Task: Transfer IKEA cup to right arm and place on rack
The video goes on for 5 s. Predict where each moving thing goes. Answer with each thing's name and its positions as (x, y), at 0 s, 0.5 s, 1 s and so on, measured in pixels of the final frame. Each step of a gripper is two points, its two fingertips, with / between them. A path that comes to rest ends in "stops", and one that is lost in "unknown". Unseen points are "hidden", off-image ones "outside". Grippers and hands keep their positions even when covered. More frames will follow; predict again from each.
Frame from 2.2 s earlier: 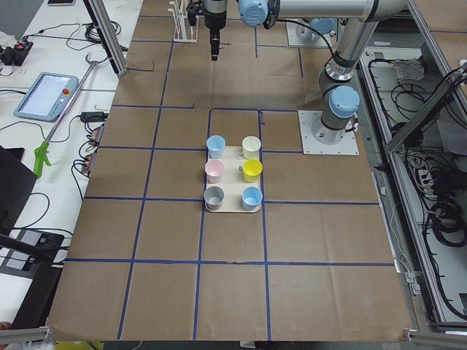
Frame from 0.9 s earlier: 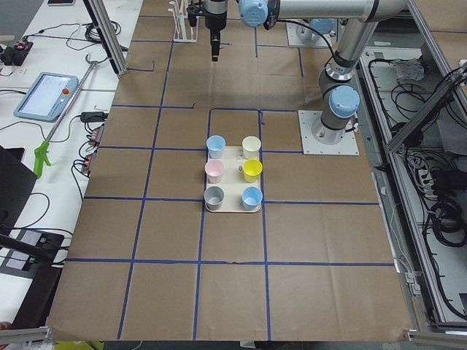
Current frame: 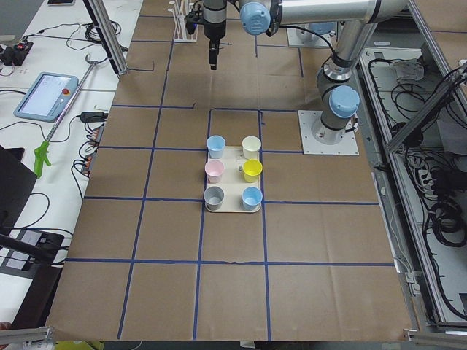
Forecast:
light blue cup: (216, 147) (216, 147) (216, 147) (216, 147) (216, 147) (216, 147) (216, 148) (216, 149) (213, 137) (208, 122) (192, 103)
robot's left gripper: (214, 71)/(216, 56) (223, 108)/(225, 91) (227, 128)/(229, 111) (222, 135)/(224, 118) (217, 142)/(219, 126) (216, 147)/(218, 131) (217, 148)/(219, 133) (218, 143)/(218, 141) (215, 135)/(215, 135) (211, 114)/(211, 113) (205, 104)/(205, 104)
robot's right gripper: outside outside outside outside outside outside (222, 1)/outside (219, 2)/outside (212, 1)/outside (209, 4)/(219, 6) outside/(215, 8)

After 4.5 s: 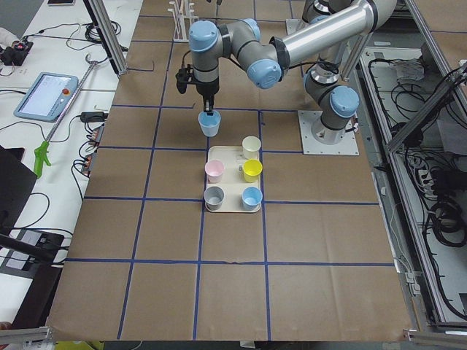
light blue cup: (209, 123) (193, 104) (177, 85) (164, 61) (172, 49) (180, 38) (186, 32) (191, 26) (197, 21) stops
robot's left gripper: (211, 115)/(211, 115) (206, 105)/(206, 104) (182, 86)/(182, 86) (169, 54)/(169, 54) (178, 36)/(178, 36) (190, 31)/(190, 31) (191, 27)/(192, 27) (199, 20)/(200, 20) (206, 19)/(206, 19) stops
robot's right gripper: (209, 4)/(219, 6) outside/(215, 8) outside/(212, 2) outside/(211, 1) outside/(211, 3) outside/(210, 2) outside/(208, 6) outside/(208, 11) (196, 6)/(205, 20) (196, 9)/(205, 23) (194, 13)/(204, 27)

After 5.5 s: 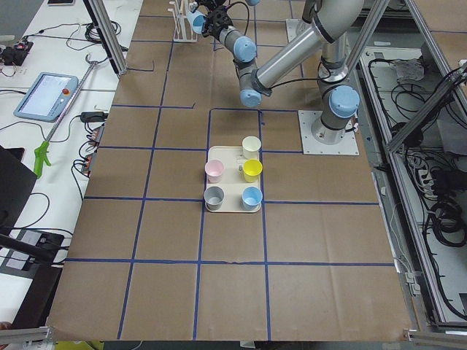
light blue cup: (197, 21) (197, 21) (197, 22) (197, 21) (196, 21) (193, 17) (186, 7) hidden hidden hidden (167, 0)
robot's left gripper: (205, 18)/(206, 18) (205, 18)/(206, 18) (205, 18)/(205, 17) (203, 18)/(206, 16) (198, 23)/(209, 14) (195, 26)/(210, 13) (188, 33)/(203, 19) (176, 50)/(187, 33) (164, 59)/(170, 40) (173, 57)/(175, 41) (205, 62)/(206, 47)
robot's right gripper: (193, 14)/(203, 28) (191, 14)/(201, 28) (191, 17)/(199, 28) (191, 17)/(199, 28) (191, 17)/(199, 28) (189, 15)/(196, 25) (182, 2)/(186, 10) outside outside outside outside

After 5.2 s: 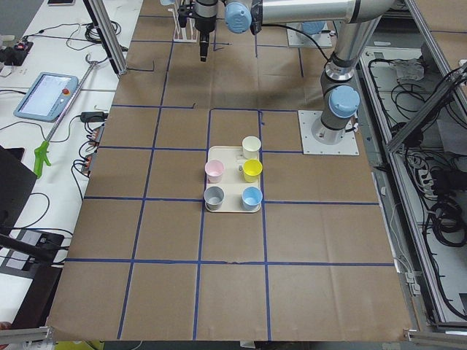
light blue cup: (167, 0) (168, 4) (169, 8) (171, 13) stops
cream cup: (251, 147) (251, 147) (251, 147) (251, 147) (251, 147) (251, 148) (251, 148) (251, 148) (249, 147) (248, 147) (233, 135)
robot's left gripper: (211, 61)/(212, 46) (214, 62)/(215, 48) (216, 73)/(218, 58) (234, 103)/(234, 86) (252, 121)/(251, 103) (254, 130)/(252, 113) (251, 143)/(250, 126) (252, 147)/(251, 131) (253, 144)/(253, 136) (249, 139)/(249, 139) (241, 128)/(241, 128)
robot's right gripper: outside (167, 5)/outside (169, 8)/outside (169, 3)/outside outside outside outside stops

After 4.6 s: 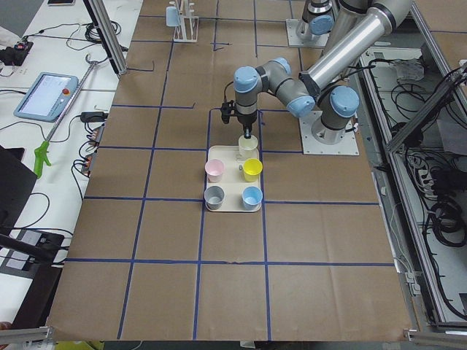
cream cup: (248, 147) (229, 132) (210, 118) (193, 93) (178, 64) (164, 37) (172, 34) (179, 31) (185, 29) (187, 28) (190, 28)
robot's left gripper: (248, 138)/(248, 137) (238, 124)/(238, 123) (216, 109)/(216, 108) (182, 87)/(182, 87) (166, 55)/(167, 54) (175, 33)/(175, 33) (178, 38)/(178, 37) (185, 30)/(185, 29) (198, 28)/(199, 28) stops
robot's right gripper: outside outside outside outside outside outside outside outside/(190, 7) outside/(192, 11) outside/(194, 17) (188, 6)/(197, 22)

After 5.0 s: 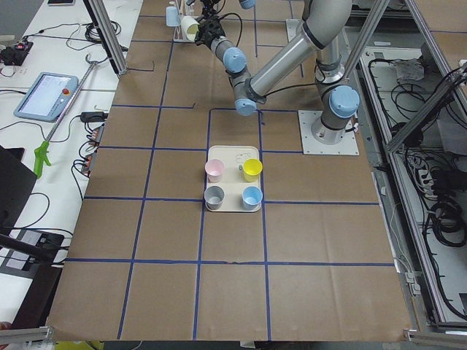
cream cup: (190, 28) (190, 28) (190, 28) (190, 28) (190, 28) (190, 28) (190, 28) (190, 28) (189, 26) (183, 20) (176, 6)
robot's left gripper: (200, 27)/(201, 26) (200, 27)/(201, 27) (200, 27)/(200, 27) (200, 27)/(200, 27) (200, 27)/(200, 26) (200, 26)/(201, 26) (200, 26)/(201, 26) (199, 25)/(201, 24) (193, 27)/(203, 21) (189, 32)/(205, 20) (184, 39)/(200, 26)
robot's right gripper: (189, 7)/(197, 22) (189, 10)/(197, 25) (186, 17)/(194, 32) (186, 20)/(194, 35) (186, 22)/(194, 36) (185, 21)/(194, 36) (185, 23)/(192, 35) (185, 23)/(191, 34) (184, 22)/(190, 33) (176, 13)/(182, 25) outside/(174, 9)

